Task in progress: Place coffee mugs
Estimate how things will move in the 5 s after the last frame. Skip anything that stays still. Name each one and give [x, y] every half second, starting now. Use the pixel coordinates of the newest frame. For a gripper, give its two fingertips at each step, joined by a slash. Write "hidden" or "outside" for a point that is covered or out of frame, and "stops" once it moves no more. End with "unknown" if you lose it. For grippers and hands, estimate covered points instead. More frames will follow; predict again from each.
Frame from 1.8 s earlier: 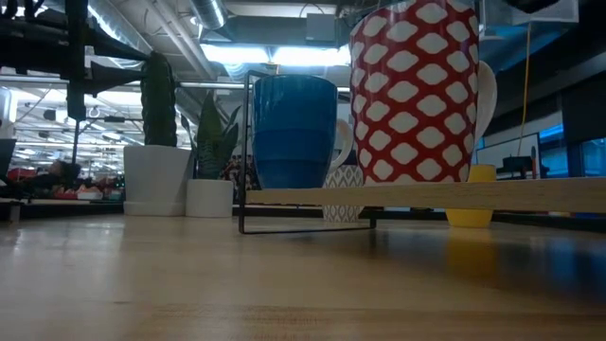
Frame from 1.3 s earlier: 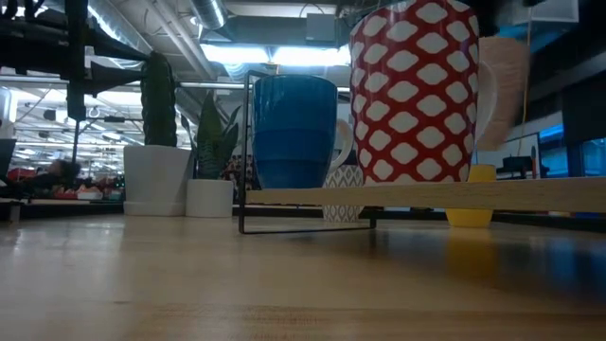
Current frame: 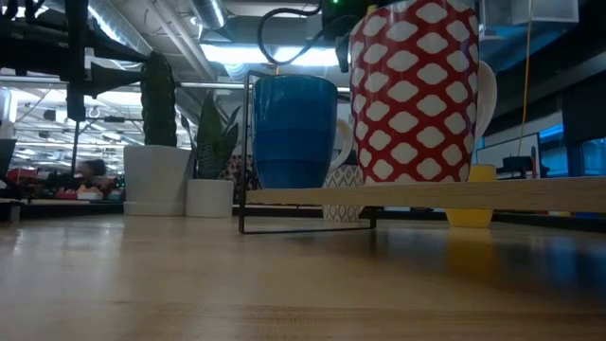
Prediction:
robot's right gripper: [397, 113]/[397, 113] [393, 90]/[393, 90] [393, 80]/[393, 80] [385, 89]/[385, 89] [386, 98]/[386, 98] [394, 97]/[394, 97] [388, 92]/[388, 92] [366, 93]/[366, 93] [366, 102]/[366, 102] [368, 108]/[364, 108] [371, 110]/[357, 109]

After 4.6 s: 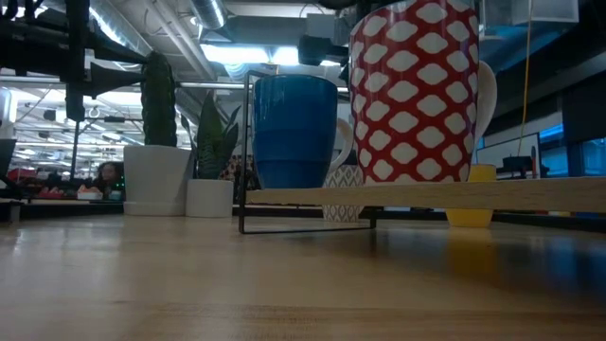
grey and white patterned mug: [343, 193] [343, 193] [343, 193] [343, 193] [343, 193] [343, 193] [343, 193] [327, 192] [311, 191] [307, 194] [298, 197]
robot's right gripper: [368, 110]/[363, 109] [374, 110]/[355, 108] [374, 100]/[348, 97] [379, 53]/[353, 51] [323, 70]/[317, 68] [317, 121]/[320, 118] [318, 150]/[323, 146] [321, 151]/[321, 151] [326, 154]/[326, 154] [307, 139]/[307, 139] [283, 130]/[293, 130]

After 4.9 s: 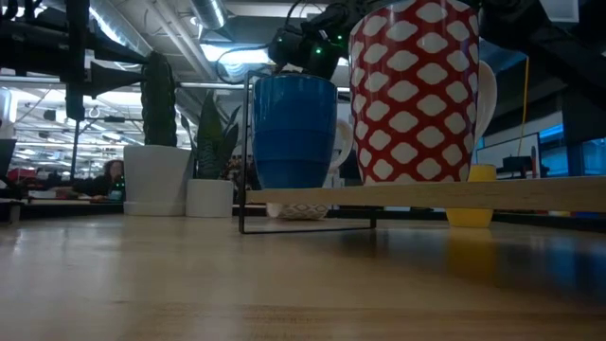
grey and white patterned mug: [299, 197] [294, 198] [295, 198] [296, 198] [296, 196] [294, 192] [299, 155] [348, 95] [371, 9] hidden [536, 12]
robot's right gripper: [282, 130]/[292, 131] [286, 130]/[294, 126] [299, 154]/[303, 149] [301, 156]/[304, 150] [303, 166]/[305, 160] [302, 155]/[302, 155] [301, 127]/[301, 127] [326, 67]/[326, 67] outside outside outside

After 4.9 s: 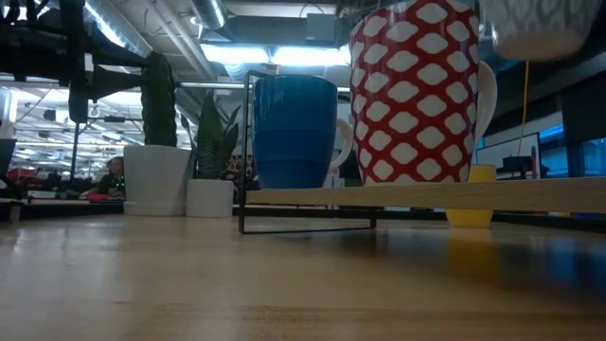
grey and white patterned mug: [538, 5] [528, 41] [518, 78] [510, 108] [513, 114] stops
robot's right gripper: outside outside [550, 47]/[550, 47] [515, 68]/[515, 69] [519, 78]/[519, 78] [519, 83]/[519, 83] [517, 86]/[519, 88] [498, 84]/[505, 91] [491, 78]/[501, 88] [468, 37]/[476, 50] [448, 79]/[449, 81]

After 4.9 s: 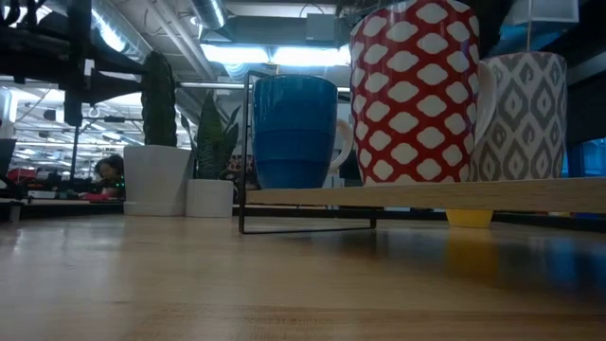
yellow mug: [469, 195] [469, 195] [469, 195] [469, 195] [464, 194] [473, 124] [486, 38] hidden [598, 2] [598, 11] [600, 34]
robot's right gripper: [446, 64]/[448, 67] [458, 111]/[459, 110] [450, 128]/[453, 129] [456, 145]/[460, 146] [456, 151]/[458, 151] [456, 140]/[456, 140] [483, 3]/[483, 3] outside outside outside outside

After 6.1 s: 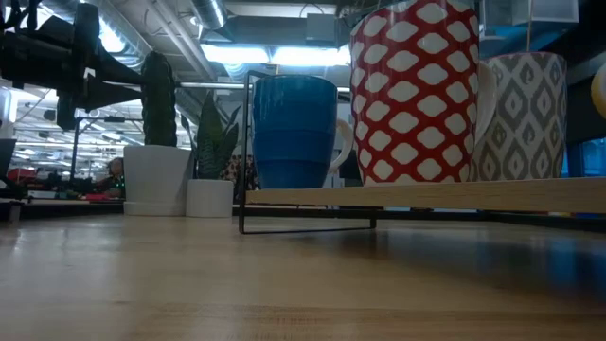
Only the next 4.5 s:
robot's left gripper: [142, 93]/[147, 81] [142, 93]/[147, 82] [142, 93]/[147, 82] [149, 78]/[150, 63] [148, 41]/[144, 22] [145, 30]/[138, 11] [142, 77]/[135, 62] [140, 87]/[132, 74] stops
robot's right gripper: outside outside outside outside outside outside [530, 3]/[514, 11] [543, 40]/[521, 49] [599, 20]/[561, 29] outside/[567, 27]

